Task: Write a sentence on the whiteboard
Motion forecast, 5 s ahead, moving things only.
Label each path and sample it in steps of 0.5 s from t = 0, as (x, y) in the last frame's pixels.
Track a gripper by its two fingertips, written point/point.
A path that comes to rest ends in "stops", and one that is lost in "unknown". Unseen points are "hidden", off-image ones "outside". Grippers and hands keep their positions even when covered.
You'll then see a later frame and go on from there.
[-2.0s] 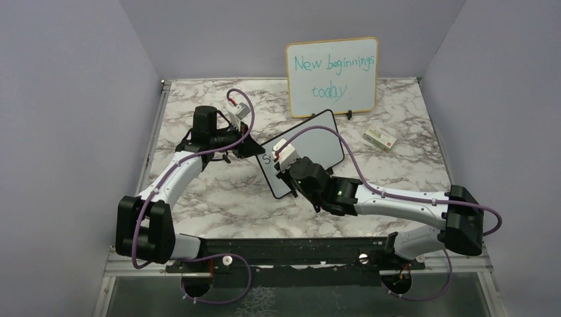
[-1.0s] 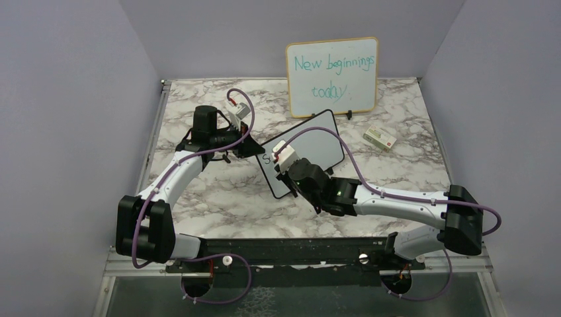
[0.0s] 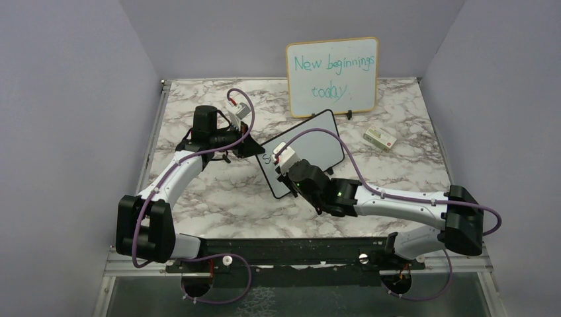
white marker pen: (280, 176) (282, 175) (283, 173) (284, 173) (282, 173) (282, 173) (283, 174) (282, 173) (283, 172) (285, 170) (290, 168)
robot's right gripper: (284, 170)/(286, 168) (286, 168)/(288, 166) (286, 164)/(288, 162) (285, 164)/(287, 162) (285, 164)/(288, 162) (287, 166)/(289, 164) (287, 168)/(290, 166) (286, 166)/(288, 164) (286, 163)/(289, 161) (288, 162)/(290, 160) (293, 160)/(295, 158)

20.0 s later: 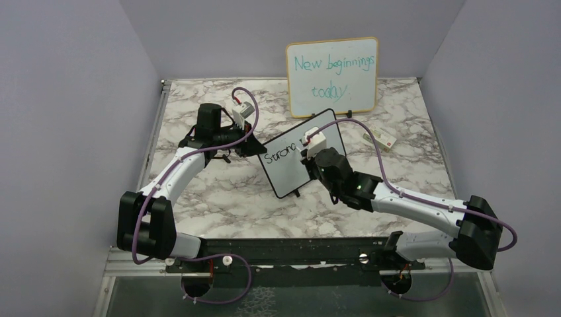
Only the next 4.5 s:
white marker pen: (304, 158) (303, 158) (303, 158) (304, 161) (304, 163) (304, 161) (313, 155) (316, 152) (319, 150) (320, 150)
robot's right gripper: (305, 156)/(307, 155) (304, 155)/(307, 153) (305, 156)/(307, 154) (307, 161)/(309, 159) (305, 165)/(308, 163) (302, 162)/(305, 160) (312, 152)/(315, 151) (324, 144)/(326, 143) (319, 147)/(322, 146) (318, 147)/(320, 146)

